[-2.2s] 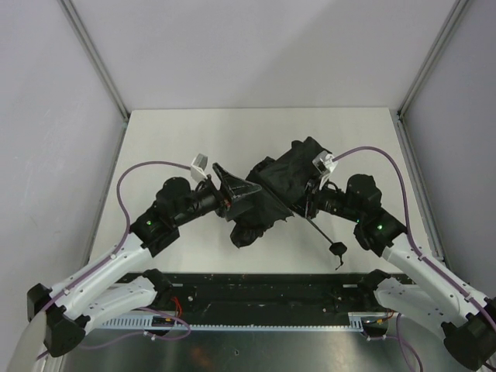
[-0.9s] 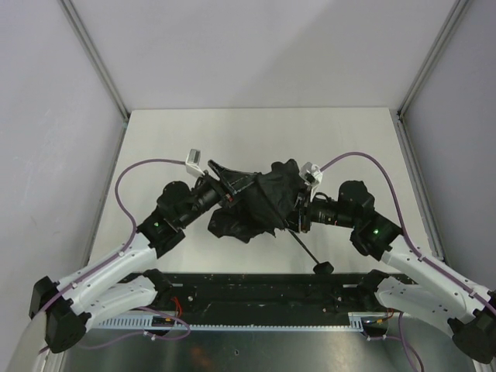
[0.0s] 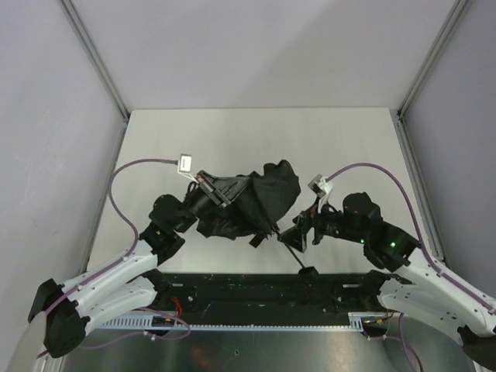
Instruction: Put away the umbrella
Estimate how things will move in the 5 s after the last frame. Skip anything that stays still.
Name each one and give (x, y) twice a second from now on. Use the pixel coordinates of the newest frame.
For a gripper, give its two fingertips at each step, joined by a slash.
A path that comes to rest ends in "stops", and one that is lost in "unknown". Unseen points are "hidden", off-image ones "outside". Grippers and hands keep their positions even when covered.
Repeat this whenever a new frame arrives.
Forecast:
black folding umbrella: (250, 202) (247, 196) (242, 199) (235, 201) (236, 204) (251, 202) (267, 197) (271, 199) (286, 173) (306, 136) (334, 92)
robot's left gripper: (247, 177)/(249, 177) (245, 177)/(248, 179) (248, 175)/(251, 179) (248, 174)/(250, 177) (245, 174)/(248, 184) (236, 175)/(242, 187) (246, 190)/(246, 190) (221, 173)/(238, 184) (246, 185)/(252, 187) (208, 183)/(230, 190) (191, 184)/(216, 190)
robot's right gripper: (278, 237)/(292, 221) (282, 213)/(298, 194) (246, 208)/(261, 190) (236, 207)/(240, 199) (244, 209)/(246, 205) (270, 200)/(271, 196) (281, 197)/(283, 193) (288, 196)/(290, 193) (288, 198)/(289, 194) (300, 186)/(301, 183) (332, 99)/(339, 96)

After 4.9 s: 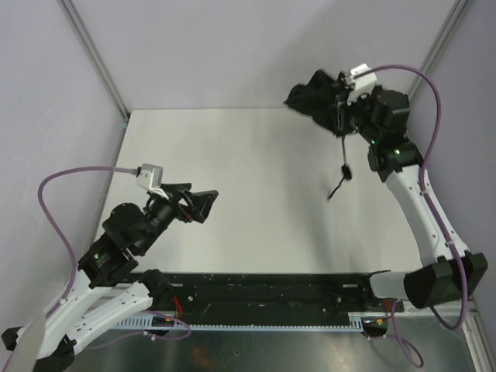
black folding umbrella: (324, 103) (308, 121) (271, 170) (266, 186) (263, 192) (262, 193) (262, 194) (261, 194) (260, 195) (260, 195) (262, 201)
robot's left gripper: (192, 183)/(217, 190) (188, 198)/(209, 202) (192, 203)/(209, 200) (199, 217)/(215, 206) (215, 232)/(227, 212) (229, 221)/(237, 200) (239, 215)/(244, 197) (238, 209)/(241, 201) (236, 214)/(242, 194) (238, 211)/(241, 203) (237, 211)/(241, 205)
robot's right gripper: (330, 106)/(336, 103) (275, 139)/(276, 133) (258, 209)/(258, 203) (255, 212)/(255, 207) (250, 215)/(250, 210) (249, 217)/(249, 212) (249, 216)/(249, 212) (248, 215)/(249, 211) (246, 217)/(247, 213) (246, 217)/(247, 213) (244, 225)/(249, 212)

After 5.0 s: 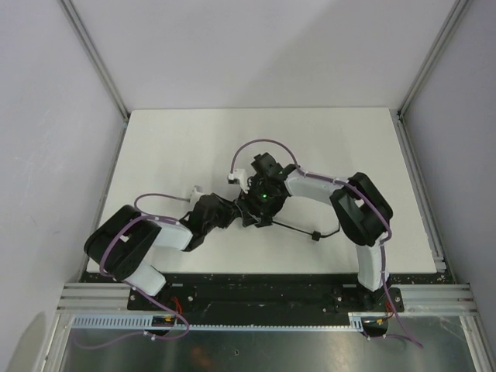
black folding umbrella: (262, 201) (260, 201) (260, 201) (260, 202) (259, 203) (257, 208) (260, 208) (260, 208) (254, 209) (245, 211) (242, 210)
robot's left gripper: (237, 211)/(241, 205) (236, 215)/(240, 208) (235, 217)/(239, 210) (235, 218)/(239, 211) (235, 219)/(239, 212) (234, 221)/(238, 214) (234, 223)/(238, 216) (233, 225)/(237, 218) (228, 224)/(231, 217) (209, 228)/(220, 207) (203, 232)/(209, 211)
robot's right gripper: (244, 225)/(249, 212) (248, 228)/(260, 204) (268, 197)/(277, 193) (270, 195)/(279, 193) (257, 211)/(257, 211) (253, 218)/(255, 217) (251, 226)/(270, 209) (245, 240)/(253, 221) (242, 230)/(244, 225) (227, 236)/(230, 232) (228, 232)/(230, 230)

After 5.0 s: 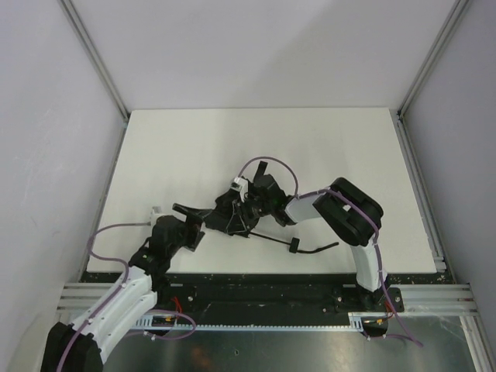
black folding umbrella: (242, 210) (243, 208) (244, 208) (245, 208) (246, 208) (249, 207) (246, 202) stops
robot's left gripper: (203, 232)/(209, 211) (215, 233)/(223, 211) (218, 221)/(222, 208) (221, 217)/(223, 209) (223, 216)/(226, 208) (223, 217)/(227, 209) (218, 217)/(227, 200) (200, 221)/(211, 199) (209, 217)/(217, 196) (217, 215)/(225, 193) (222, 207)/(225, 199)
robot's right gripper: (228, 233)/(230, 231) (228, 229)/(230, 228) (228, 229)/(229, 228) (228, 225)/(232, 224) (231, 218)/(241, 204) (235, 227)/(240, 215) (232, 221)/(236, 215) (227, 218)/(230, 214) (227, 217)/(230, 214) (231, 218)/(233, 216) (232, 218)/(234, 217)

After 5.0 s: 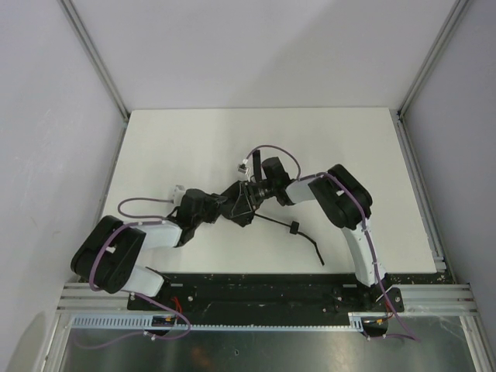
robot's left gripper: (222, 207)/(225, 199) (224, 208)/(228, 200) (225, 210)/(229, 201) (225, 210)/(229, 201) (224, 208)/(227, 199) (223, 205)/(226, 197) (227, 208)/(230, 200) (226, 210)/(230, 202) (218, 215)/(230, 195) (219, 216)/(231, 196) (226, 220)/(234, 199)
robot's right gripper: (232, 218)/(234, 217) (239, 205)/(249, 203) (237, 207)/(250, 190) (228, 224)/(236, 207) (230, 211)/(233, 206) (223, 216)/(231, 204) (233, 217)/(245, 198) (236, 214)/(238, 211) (231, 217)/(235, 212) (232, 223)/(235, 221) (235, 221)/(236, 222)

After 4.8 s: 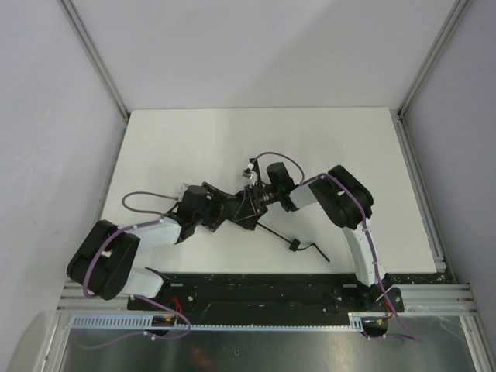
robot's left gripper: (225, 219)/(234, 198) (228, 217)/(233, 205) (229, 213)/(234, 205) (230, 213)/(234, 205) (229, 214)/(234, 205) (229, 214)/(233, 206) (222, 219)/(232, 200) (230, 218)/(239, 200) (235, 214)/(238, 206) stops
robot's right gripper: (235, 221)/(236, 221) (235, 220)/(236, 221) (231, 216)/(240, 218) (238, 210)/(255, 195) (231, 221)/(245, 202) (236, 219)/(243, 211) (236, 218)/(241, 212) (236, 218)/(239, 216) (237, 218)/(243, 216) (236, 220)/(252, 203) (239, 226)/(252, 209)

